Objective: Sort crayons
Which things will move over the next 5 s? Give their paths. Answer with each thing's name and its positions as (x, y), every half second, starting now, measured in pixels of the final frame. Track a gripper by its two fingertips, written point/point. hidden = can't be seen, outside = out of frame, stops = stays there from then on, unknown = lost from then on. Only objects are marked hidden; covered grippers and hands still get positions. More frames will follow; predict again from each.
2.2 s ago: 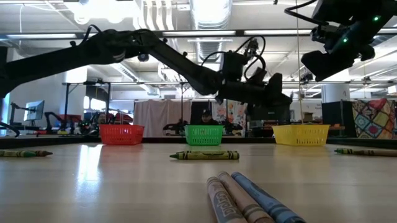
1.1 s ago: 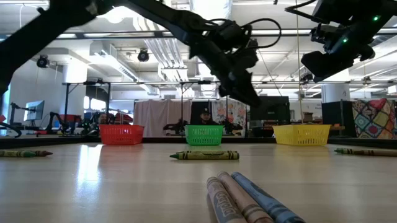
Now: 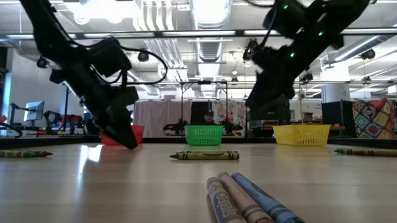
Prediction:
green crayon: (207, 154) (207, 154) (206, 154) (204, 140) (198, 88) hidden hidden hidden hidden hidden hidden
robot's left gripper: (130, 152)/(132, 151) (145, 122)/(144, 120) (142, 92)/(139, 88) (139, 86)/(135, 82) (153, 92)/(152, 89) (173, 113)/(173, 111) (171, 132)/(170, 131) (192, 134)/(192, 134) (223, 84)/(223, 83) outside outside
robot's right gripper: (246, 107)/(248, 109) (214, 134)/(215, 135) (200, 158)/(202, 157) (200, 138)/(200, 138) (197, 88)/(197, 88) (201, 101)/(207, 102) (208, 93)/(215, 95) (238, 84)/(242, 89) (257, 77)/(260, 82) (268, 87)/(271, 91) (268, 87)/(271, 91)

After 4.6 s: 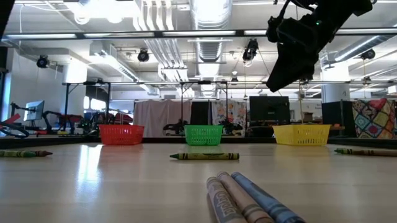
red crayon: (24, 153) (24, 153) (24, 153) (24, 153) (24, 153) (24, 153) (24, 153) (24, 153) (25, 153) (51, 143) (103, 120)
robot's left gripper: outside outside outside outside outside (177, 111)/(178, 112) (63, 153)/(58, 153) (44, 158)/(39, 158) (39, 159)/(34, 160) (75, 152)/(74, 152) (129, 121)/(129, 121)
robot's right gripper: (268, 87)/(271, 91) (268, 87)/(271, 90) (267, 87)/(270, 90) (267, 87)/(270, 90) (267, 87)/(270, 90) (273, 94)/(276, 97) (271, 96)/(274, 99) (261, 87)/(265, 92) (261, 87)/(265, 92) (261, 88)/(265, 91) (248, 76)/(254, 78)

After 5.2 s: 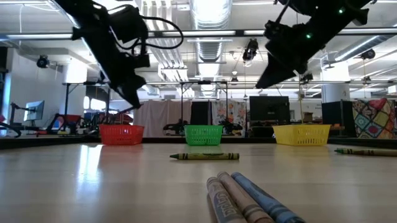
green crayon: hidden hidden hidden hidden hidden (19, 153) (114, 97) (163, 68) (170, 47) (177, 45) (185, 55)
blue crayon: hidden hidden hidden hidden hidden (11, 174) (40, 182) (80, 186) (124, 189) (155, 190) (174, 191)
robot's left gripper: (138, 107)/(138, 107) (128, 113)/(132, 114) (115, 102)/(116, 100) outside outside outside (124, 94)/(124, 94) (179, 57)/(179, 57) (172, 51)/(172, 50) (176, 46)/(176, 46) (190, 55)/(190, 55)
robot's right gripper: (258, 87)/(262, 87) (263, 88)/(270, 86) (265, 90)/(271, 88) (262, 90)/(269, 91) (259, 87)/(266, 88) (259, 86)/(266, 88) (212, 76)/(219, 84) (170, 68)/(174, 81) (177, 51)/(181, 63) (179, 48)/(182, 60) (181, 48)/(183, 56)

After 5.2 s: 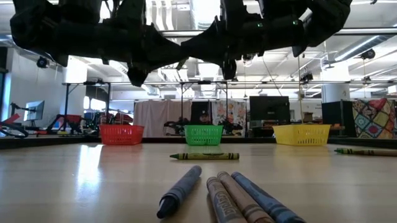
green crayon: (186, 56) (196, 73) (207, 94) hidden hidden hidden hidden hidden hidden hidden hidden
yellow crayon: (363, 151) (363, 151) (363, 151) (363, 151) (363, 151) (363, 151) (363, 151) (363, 151) (352, 144) (295, 107) (295, 106)
robot's left gripper: (188, 55)/(188, 55) (188, 61)/(189, 59) (176, 79)/(181, 73) (174, 87)/(178, 84) (177, 107)/(179, 105) (213, 137)/(216, 137) (232, 153)/(236, 157) (230, 157)/(233, 161) (204, 151)/(204, 155) (185, 108)/(185, 106) (172, 91)/(173, 87)
robot's right gripper: (184, 50)/(185, 52) (187, 55)/(187, 56) (206, 87)/(206, 87) (197, 108)/(204, 110) (262, 111)/(264, 111) (344, 131)/(344, 131) (359, 144)/(358, 143) (354, 148)/(353, 147) (352, 154)/(352, 154) (283, 103)/(283, 103) (288, 103)/(289, 103)

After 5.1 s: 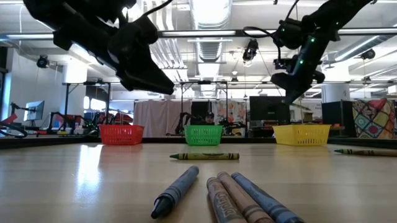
robot's left gripper: (173, 93)/(173, 88) (182, 112)/(184, 109) (184, 114)/(186, 112) (183, 113)/(184, 111) (176, 109)/(176, 108) (167, 100)/(168, 97) stops
robot's right gripper: (288, 103)/(288, 103) (286, 103)/(287, 103) (290, 106)/(290, 106) (294, 108)/(295, 108) (296, 109)/(297, 108) (294, 111)/(300, 109) (296, 111)/(297, 110) (293, 112)/(300, 111) (301, 113)/(302, 113) (295, 114)/(300, 114) (306, 118)/(306, 118)

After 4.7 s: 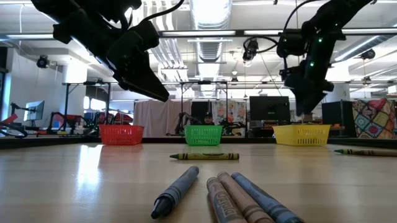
robot's left gripper: (167, 99)/(167, 97) (167, 99)/(167, 97) (163, 104)/(164, 102) (170, 97)/(173, 94) (173, 95)/(177, 93) (172, 96)/(177, 94) (173, 96)/(177, 93) (174, 96)/(177, 93) (176, 84)/(177, 79) (174, 65)/(176, 58) (176, 50)/(177, 41)
robot's right gripper: (299, 116)/(306, 114) (301, 116)/(302, 116) (300, 120)/(307, 120) (310, 119)/(310, 119) (300, 119)/(304, 116) (297, 114)/(297, 114) (295, 117)/(296, 114) (297, 115)/(299, 113) (294, 114)/(295, 113) (289, 105)/(291, 105) (297, 116)/(300, 114)

